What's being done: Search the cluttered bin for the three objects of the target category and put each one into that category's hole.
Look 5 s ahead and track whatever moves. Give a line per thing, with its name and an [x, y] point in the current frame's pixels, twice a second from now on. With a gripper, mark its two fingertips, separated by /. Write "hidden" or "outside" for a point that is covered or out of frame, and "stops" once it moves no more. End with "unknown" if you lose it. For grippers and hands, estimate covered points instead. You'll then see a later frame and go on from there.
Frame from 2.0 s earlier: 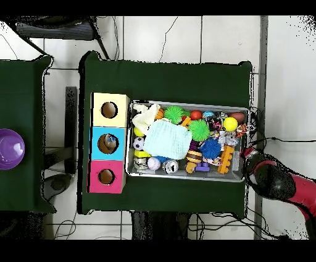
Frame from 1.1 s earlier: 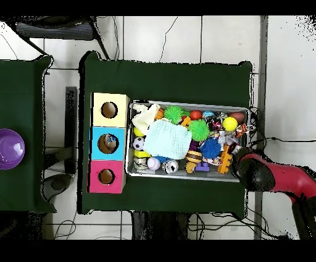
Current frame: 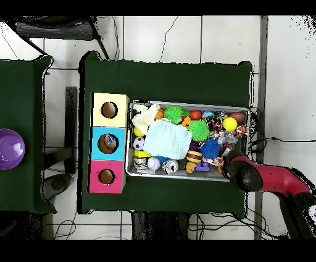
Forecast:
long orange building block: [226, 159] [225, 159] [225, 159] [226, 159] [226, 159] [226, 159] [229, 160] [229, 162] [227, 166] [223, 170] [221, 169]
gripper: [227, 147]/[229, 148] [230, 149]/[238, 153] [231, 149]/[238, 153] [227, 148]/[234, 152] [227, 147]/[234, 152] [228, 148]/[233, 152] [233, 152]/[239, 157] [236, 157]/[241, 162] [238, 164]/[238, 165] [234, 173]/[234, 173] [231, 168]/[234, 175]

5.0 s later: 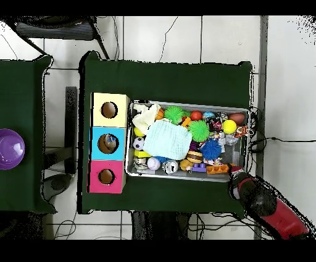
gripper: [231, 168]/[234, 175] [227, 171]/[231, 178] [231, 171]/[236, 179] [228, 165]/[232, 173] [228, 161]/[232, 169] [228, 157]/[232, 164] [228, 156]/[233, 163] [232, 165]/[237, 172] [238, 161]/[244, 169] [242, 151]/[248, 159] [238, 145]/[243, 153]

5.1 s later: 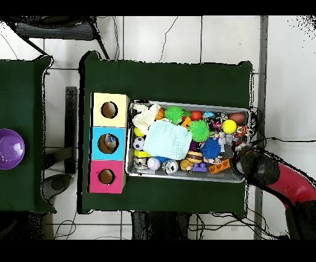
yellow ball: [229, 127] [229, 127] [228, 128] [228, 130] [227, 130] [227, 131] [229, 127] [232, 120] [230, 123] stops
gripper: [237, 145]/[242, 152] [231, 144]/[237, 151] [228, 140]/[233, 147] [228, 139]/[233, 146] [230, 140]/[230, 141] [229, 140]/[229, 140] [229, 138]/[229, 138] [232, 130]/[232, 130] [235, 126]/[235, 126] [239, 123]/[239, 123] [235, 120]/[235, 120]

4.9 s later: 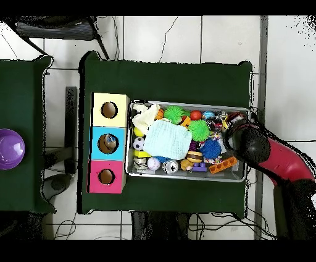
yellow ball: [229, 124] hidden hidden hidden [229, 130] [225, 140] [221, 143] [218, 146] hidden hidden [226, 141]
crushed dark soda can: [214, 124] [214, 124] [215, 125] [215, 125] [216, 128] [216, 130] stops
gripper: [236, 120]/[236, 120] [234, 111]/[234, 111] [235, 109]/[235, 109] [235, 110]/[235, 110] [236, 121]/[236, 121] [233, 135]/[233, 135] [229, 137]/[229, 137] [223, 139]/[223, 139] [225, 134]/[225, 134] [235, 122]/[235, 122] [239, 119]/[239, 119]

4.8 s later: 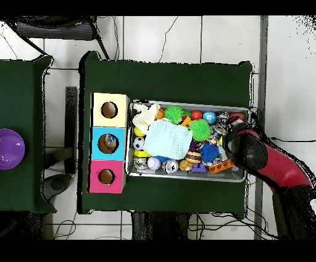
green spiky ball: [200, 131] [200, 131] [200, 131] [200, 131] [196, 132] [193, 135] [195, 133] stops
gripper: [237, 120]/[237, 120] [237, 115]/[237, 115] [227, 116]/[227, 116] [226, 114]/[226, 114] [207, 125]/[207, 125] [200, 132]/[200, 132] [208, 123]/[208, 123] [226, 111]/[226, 111] [239, 106]/[239, 106] [242, 113]/[242, 113] [241, 116]/[241, 116]

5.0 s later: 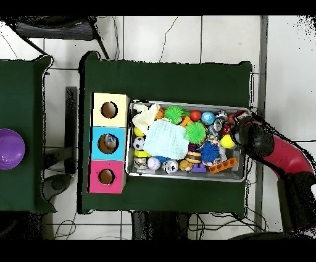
gripper: [241, 116]/[241, 116] [242, 121]/[242, 121] [244, 124]/[244, 124] [236, 129]/[236, 129] [230, 130]/[230, 130] [228, 126]/[228, 126] [228, 130]/[228, 130] [225, 135]/[225, 135] [219, 137]/[219, 137] [219, 132]/[219, 132] [213, 125]/[214, 126]

